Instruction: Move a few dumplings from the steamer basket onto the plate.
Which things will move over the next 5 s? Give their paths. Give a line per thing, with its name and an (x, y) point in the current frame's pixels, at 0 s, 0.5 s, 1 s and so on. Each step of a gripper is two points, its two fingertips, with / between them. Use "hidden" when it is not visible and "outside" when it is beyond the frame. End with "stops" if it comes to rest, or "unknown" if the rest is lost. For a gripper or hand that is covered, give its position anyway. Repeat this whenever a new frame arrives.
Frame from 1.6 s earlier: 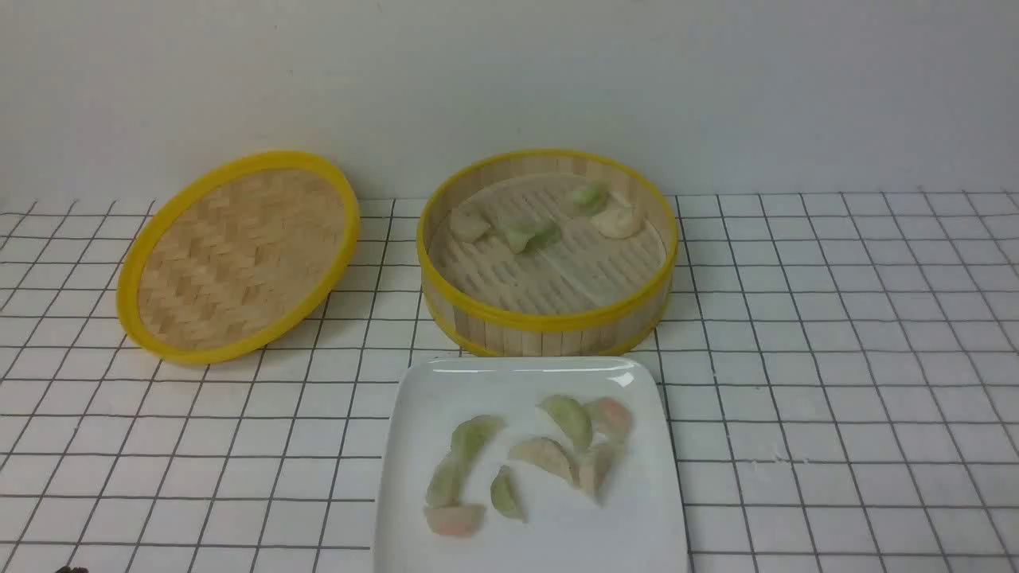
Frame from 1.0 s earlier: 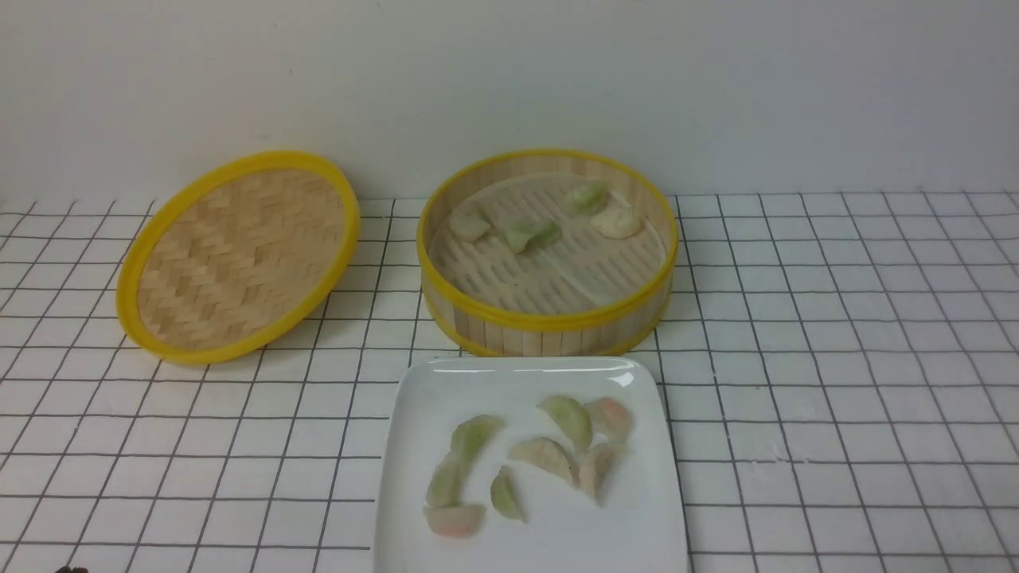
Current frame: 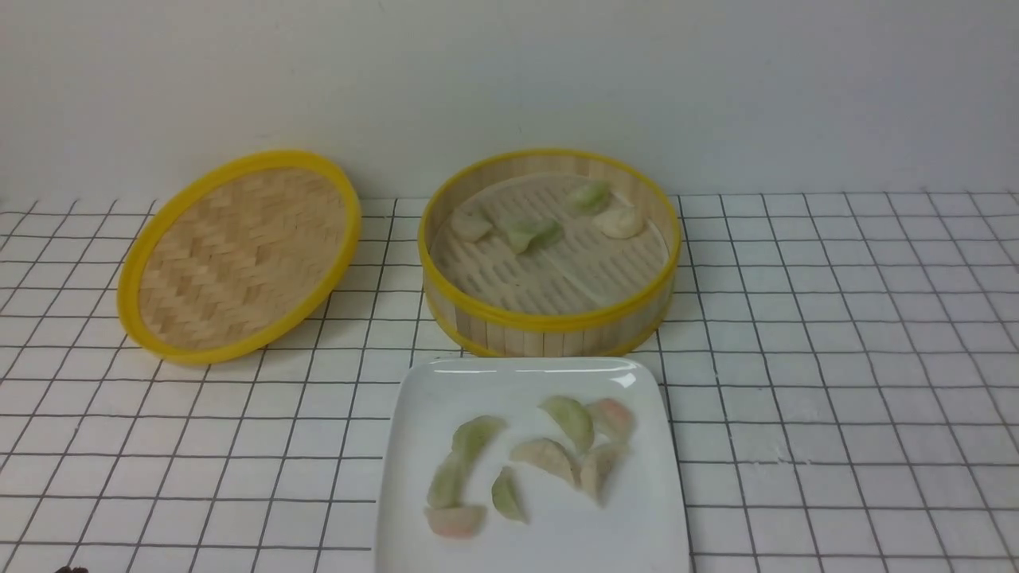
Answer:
white dumpling: (618, 218) (618, 218) (618, 218) hidden (618, 218) (618, 218) (618, 218) (615, 198) (591, 228) (535, 353) (517, 430)
robot's right gripper: outside (905, 188)/(905, 188) (655, 162)/(656, 162) (603, 216)/(622, 208) (590, 211)/(636, 193) (596, 199)/(643, 183) (590, 220)/(635, 205) (605, 227)/(642, 214) (570, 173)/(610, 164) (507, 365)/(551, 347) (480, 420)/(532, 388)

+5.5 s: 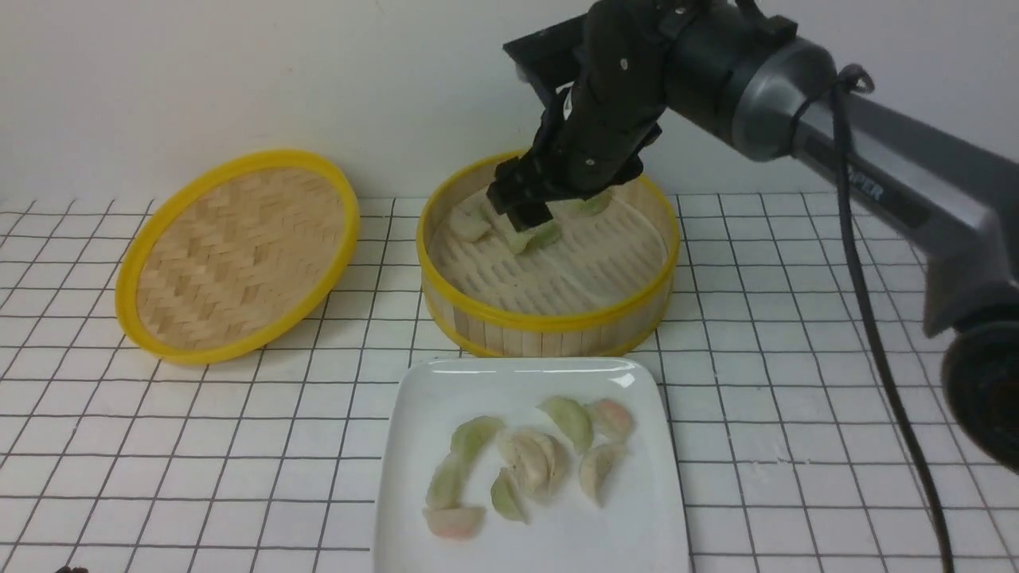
robot's right gripper: (519, 219)/(576, 192) (541, 210)/(591, 186) (561, 187)/(608, 165) (590, 185)/(616, 171) (563, 193)/(593, 173) (560, 205)/(592, 184) (584, 186)/(585, 186) (571, 172)/(584, 163) (556, 214)/(592, 185) (574, 207)/(602, 189) (601, 177)/(608, 173)

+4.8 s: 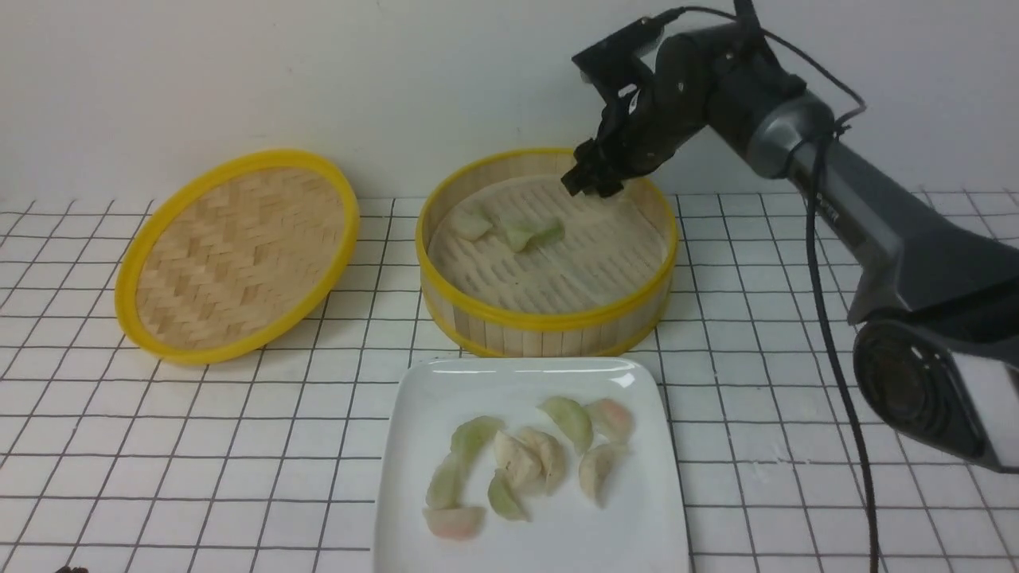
green dumpling: (597, 191) (605, 237) hidden hidden (613, 215) hidden hidden (560, 514) stops
robot's right gripper: (587, 187)/(616, 170) (604, 172)/(604, 172) (588, 250)/(625, 231) (607, 223)/(628, 213) (615, 227)/(641, 219) (563, 503)/(589, 487) (570, 444)/(602, 425) outside outside outside outside

